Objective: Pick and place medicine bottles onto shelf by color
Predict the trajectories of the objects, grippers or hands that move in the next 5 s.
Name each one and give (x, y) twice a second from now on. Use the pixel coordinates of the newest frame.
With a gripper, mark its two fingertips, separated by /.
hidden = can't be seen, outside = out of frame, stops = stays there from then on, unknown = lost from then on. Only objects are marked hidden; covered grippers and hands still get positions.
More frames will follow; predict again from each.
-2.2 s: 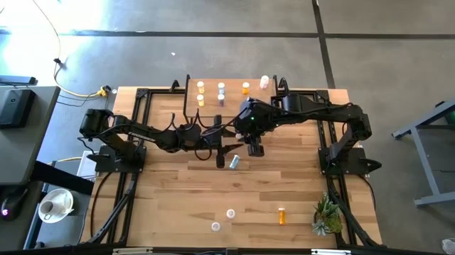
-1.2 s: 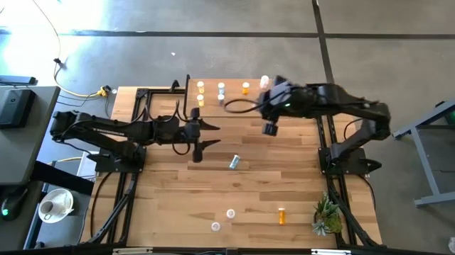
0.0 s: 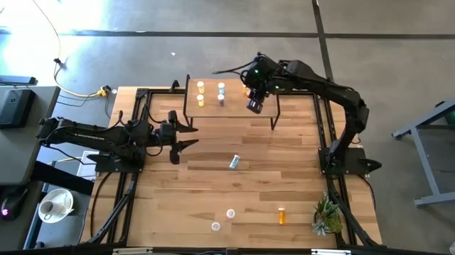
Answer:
robot's left gripper: (199, 130)/(199, 140) (198, 130)/(199, 139) (198, 130)/(199, 139) (198, 130)/(200, 139) (199, 130)/(200, 139) (199, 130)/(200, 139) (199, 138)/(199, 147) (201, 155)/(200, 163) (205, 184)/(200, 196) (211, 198)/(205, 210) (216, 213)/(209, 224)
robot's right gripper: (249, 97)/(251, 93) (254, 109)/(256, 105) (244, 97)/(246, 93) (243, 101)/(245, 97) (243, 100)/(246, 95) (243, 98)/(246, 91) (249, 113)/(252, 106) (252, 140)/(255, 132) (253, 149)/(256, 142) (253, 149)/(255, 141) (247, 149)/(249, 141)

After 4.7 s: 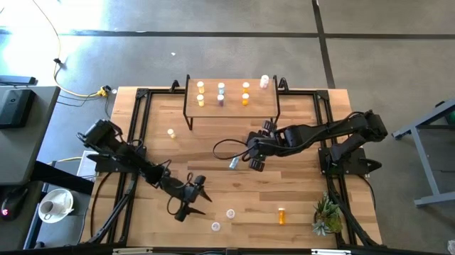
white medicine bottle: (215, 227) (215, 227) (216, 227) (216, 222) (217, 201) (217, 179) (219, 163) (219, 161) stops
robot's left gripper: (212, 202)/(206, 214) (217, 218)/(210, 228) (222, 225)/(215, 235) (220, 227)/(216, 233) (221, 208)/(218, 214) (222, 178)/(221, 184) (223, 160)/(223, 166) (223, 158)/(223, 164) (224, 156)/(224, 163) stops
robot's right gripper: (250, 149)/(253, 141) (247, 149)/(249, 141) (245, 149)/(248, 141) (246, 149)/(249, 141) (251, 143)/(253, 135) (246, 149)/(247, 140) (229, 157)/(229, 148) (220, 165)/(219, 156) stops

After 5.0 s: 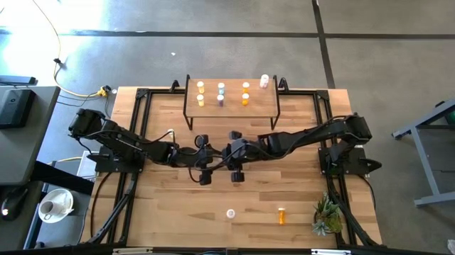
white medicine bottle: (220, 159) (239, 131) (253, 111) (259, 105) (265, 99) stops
robot's left gripper: (223, 154)/(224, 165) (217, 150)/(218, 162) (213, 149)/(214, 161) (211, 149)/(212, 160) (208, 146)/(210, 157) (208, 147)/(210, 158) (208, 147)/(210, 158) (209, 149)/(210, 160) (204, 148)/(205, 159) (186, 151)/(189, 161) (169, 135)/(176, 143)
robot's right gripper: (220, 163)/(220, 156) (231, 136)/(232, 129) (256, 103)/(259, 97) (262, 94)/(265, 89) (261, 99)/(265, 95) (262, 99)/(266, 95) (262, 98)/(268, 93) (261, 95)/(266, 89) (261, 112)/(265, 105) (257, 125)/(261, 117) (256, 123)/(259, 116)

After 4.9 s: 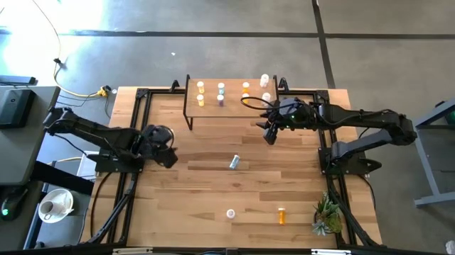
yellow pill bottle with white cap: (171, 133) hidden hidden hidden hidden hidden hidden hidden (186, 113) hidden hidden
robot's left gripper: (172, 140)/(178, 148) (162, 129)/(170, 134) (163, 126)/(172, 131) (166, 128)/(174, 133) (168, 130)/(176, 135) (168, 131)/(175, 135) (170, 131)/(173, 135) (168, 132)/(171, 135) (174, 120)/(177, 124) (192, 104)/(195, 109) (196, 108)/(198, 113)

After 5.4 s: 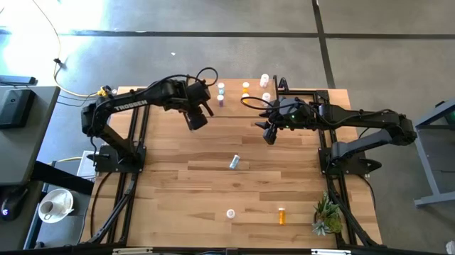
robot's left gripper: (195, 106)/(197, 110) (198, 106)/(200, 111) (199, 106)/(201, 111) (198, 105)/(201, 112) (199, 102)/(202, 110) (199, 100)/(202, 109) (197, 118)/(199, 127) (194, 137)/(196, 145) (194, 141)/(196, 149) stops
robot's right gripper: (255, 123)/(259, 116) (255, 123)/(259, 116) (255, 123)/(259, 116) (255, 123)/(259, 116) (255, 123)/(259, 116) (255, 129)/(258, 122) (255, 157)/(256, 148) (248, 184)/(245, 175) (239, 205)/(235, 196) (235, 218)/(229, 210) (233, 219)/(228, 211)

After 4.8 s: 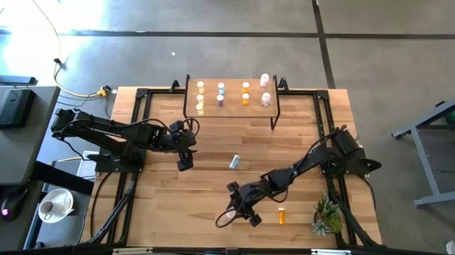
white medicine bottle: (230, 214) (230, 214) (230, 205) (237, 165) (249, 146) (261, 126) (269, 110) (266, 106) stops
robot's right gripper: (233, 219)/(227, 211) (232, 219)/(228, 212) (230, 209)/(227, 203) (235, 169)/(234, 163) (255, 125)/(257, 118) (268, 114)/(271, 109) (266, 108)/(269, 103) stops

